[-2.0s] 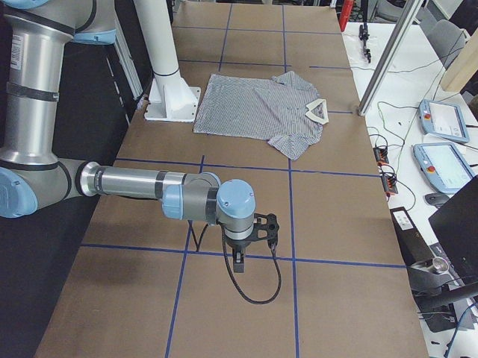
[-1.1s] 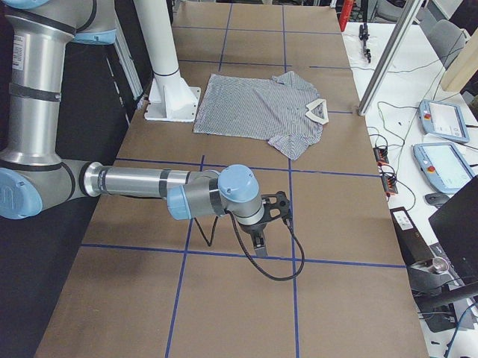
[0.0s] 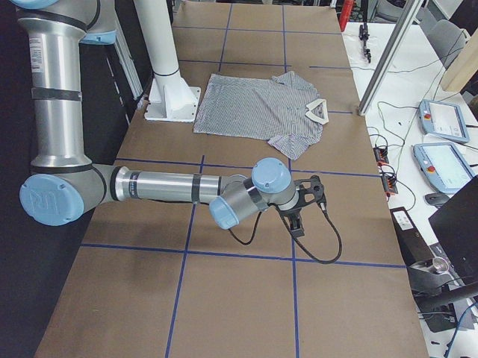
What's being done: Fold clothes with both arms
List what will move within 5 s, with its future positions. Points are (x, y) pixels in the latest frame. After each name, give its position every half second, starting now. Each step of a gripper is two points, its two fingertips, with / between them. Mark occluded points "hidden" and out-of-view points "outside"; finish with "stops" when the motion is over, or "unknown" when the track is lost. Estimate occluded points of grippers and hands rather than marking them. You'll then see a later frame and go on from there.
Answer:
robot's right gripper: (295, 204)/(301, 229) (312, 165)/(313, 186) (306, 145)/(306, 160) (298, 147)/(299, 158) (295, 153)/(296, 163) (294, 154)/(294, 163) (293, 155)/(293, 162) (294, 155)/(294, 155) (299, 137)/(299, 137) (296, 113)/(296, 113) (297, 110)/(297, 110)

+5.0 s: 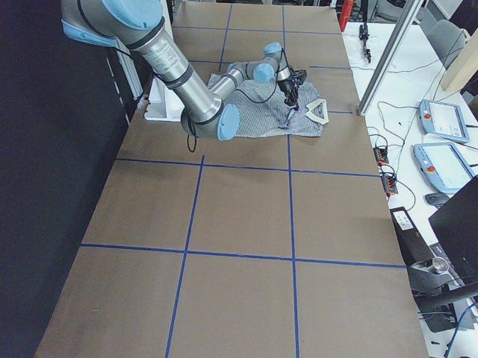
robot's left gripper: outside outside outside (302, 7)/(295, 12) (302, 35)/(297, 40) (294, 60)/(294, 64) (292, 68)/(293, 72) (294, 71)/(294, 76) (294, 72)/(294, 76) stops
robot's right gripper: (297, 110)/(297, 110) (299, 106)/(296, 112) (304, 101)/(301, 112) (309, 111)/(311, 124) (314, 141)/(320, 158) (308, 158)/(315, 178) stops

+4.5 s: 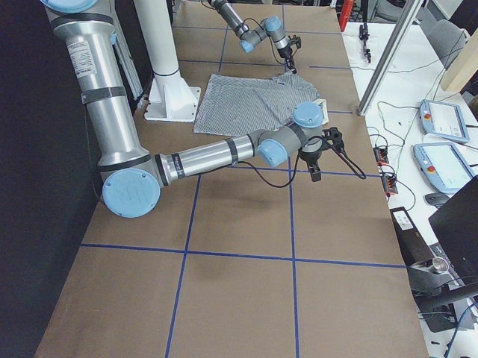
robot's left gripper: (295, 74)/(295, 74) (297, 74)/(297, 75) (300, 85)/(300, 86) (298, 91)/(298, 94) (291, 80)/(290, 89) (281, 68)/(279, 76) (262, 65)/(258, 71) (241, 65)/(238, 71) (225, 72)/(223, 77) (218, 72)/(217, 77) (213, 74)/(212, 79)
robot's right gripper: (307, 160)/(315, 179) (307, 160)/(314, 180) (307, 161)/(314, 180) (307, 160)/(314, 180) (304, 150)/(308, 170) (276, 133)/(275, 151) (243, 118)/(238, 135) (217, 114)/(210, 128) (210, 112)/(204, 126) stops

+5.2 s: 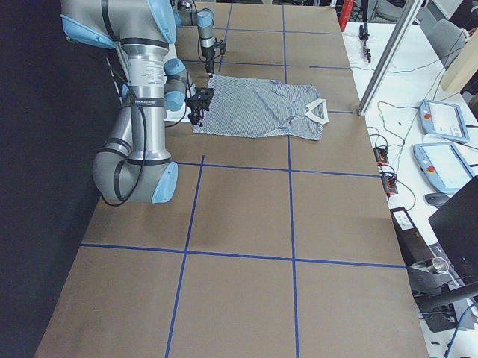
robot's right gripper: (208, 112)/(202, 126) (208, 112)/(202, 126) (208, 112)/(202, 126) (208, 112)/(202, 126) (205, 113)/(199, 125) (201, 121)/(196, 129) (200, 124)/(195, 132) (199, 125)/(194, 132) (199, 127)/(195, 132) (198, 129)/(198, 129) (201, 125)/(201, 125)

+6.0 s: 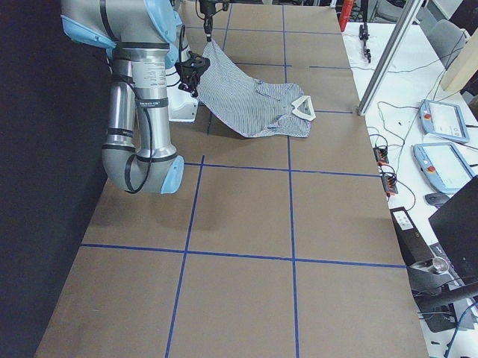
striped polo shirt: (250, 100) (259, 103) (267, 104) (270, 105) (273, 108) stops
robot's left gripper: (210, 43)/(210, 43) (233, 45)/(233, 45) (260, 51)/(260, 51) (276, 61)/(276, 61) (289, 69)/(289, 69) (292, 72)/(292, 72) (291, 73)/(291, 74) (291, 67)/(288, 74) (276, 63)/(271, 71) (260, 72)/(258, 78) (254, 79)/(253, 82)
robot's right gripper: (196, 97)/(196, 97) (217, 89)/(217, 89) (253, 95)/(253, 95) (283, 110)/(283, 110) (297, 123)/(297, 123) (300, 131)/(300, 132) (301, 136)/(300, 136) (305, 132)/(302, 141) (304, 131)/(301, 145) stops

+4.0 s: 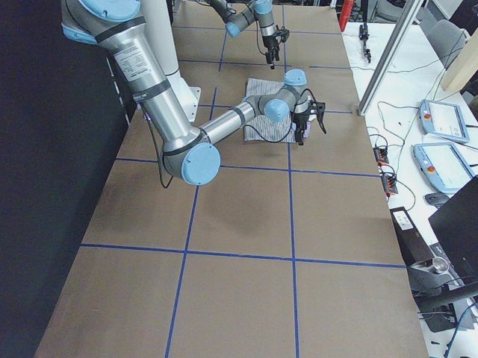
striped polo shirt: (276, 110) (276, 110) (276, 110) (276, 110) (276, 110) (274, 108) (279, 102) (286, 96) (290, 94) (294, 91) (296, 90)
robot's left gripper: (277, 63)/(273, 70) (261, 71)/(258, 77) (254, 79)/(253, 82) (252, 81)/(251, 83) (251, 83)/(251, 83) (255, 79)/(255, 79) (279, 68)/(279, 68) (310, 67)/(310, 67) (318, 62)/(318, 63) (317, 59)/(315, 67) (317, 57)/(314, 67)
robot's right gripper: (304, 131)/(301, 145) (303, 131)/(300, 146) (303, 132)/(300, 146) (303, 131)/(300, 146) (303, 132)/(300, 146) (303, 132)/(300, 147) (303, 132)/(299, 147) (303, 132)/(299, 147) (303, 131)/(299, 146) (306, 121)/(301, 133) (310, 114)/(305, 121)

